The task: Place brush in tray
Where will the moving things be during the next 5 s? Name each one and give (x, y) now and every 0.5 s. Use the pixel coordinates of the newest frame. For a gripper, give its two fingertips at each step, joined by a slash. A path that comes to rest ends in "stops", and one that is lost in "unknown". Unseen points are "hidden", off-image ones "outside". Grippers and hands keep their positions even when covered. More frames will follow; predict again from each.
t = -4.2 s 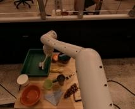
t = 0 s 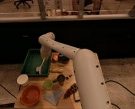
robot's right gripper: (45, 61)/(44, 60) (45, 61)/(44, 61) (45, 61)/(44, 61) (45, 61)/(44, 61) (45, 62)/(44, 61) (45, 62)/(44, 61) (45, 62)/(44, 61) (45, 62)/(44, 61) (47, 63)/(41, 61) (50, 63)/(37, 59) (50, 62)/(37, 59)

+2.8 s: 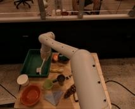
white dish brush: (41, 67) (41, 67) (41, 67) (41, 67) (42, 66) (43, 65) stops
robot's right gripper: (45, 62)/(44, 61) (45, 62)/(44, 61) (46, 62)/(42, 61) (50, 63)/(38, 60) (50, 62)/(37, 59) stops

